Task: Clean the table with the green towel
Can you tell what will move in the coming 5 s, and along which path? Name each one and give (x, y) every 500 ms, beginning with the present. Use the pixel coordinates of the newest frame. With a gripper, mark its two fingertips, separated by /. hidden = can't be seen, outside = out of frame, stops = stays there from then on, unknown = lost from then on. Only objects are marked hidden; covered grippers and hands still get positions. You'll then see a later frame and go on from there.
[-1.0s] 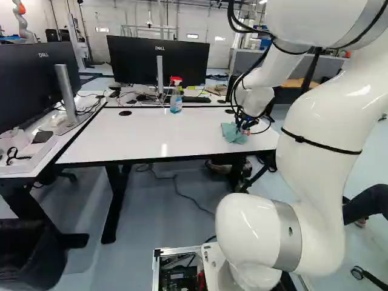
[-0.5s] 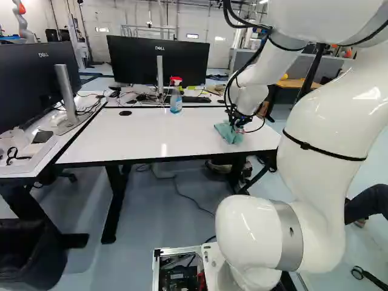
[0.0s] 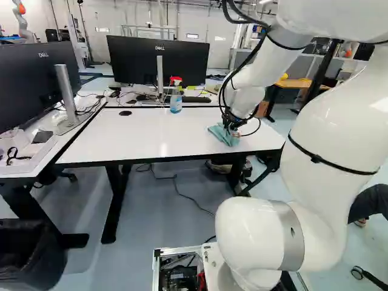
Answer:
green towel: (224, 134) (222, 135) (219, 134) (212, 133) (203, 133) (195, 133) (190, 135) stops
robot's right gripper: (226, 128)/(229, 129) (224, 129)/(227, 130) (223, 127)/(225, 128) (214, 124)/(217, 125) (205, 124)/(208, 124) (196, 124)/(199, 125) (188, 125)/(191, 126) (186, 125)/(193, 126) (178, 123)/(202, 125) (180, 123)/(204, 125) (189, 123)/(213, 126)

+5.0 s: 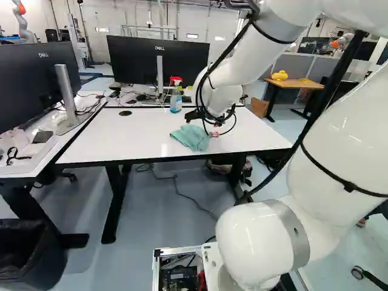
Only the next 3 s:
robot's right gripper: (189, 123)/(213, 126) (193, 123)/(217, 126) (194, 123)/(218, 127) (196, 125)/(220, 128) (198, 128)/(222, 129) (199, 130)/(224, 131) (199, 132)/(225, 132)

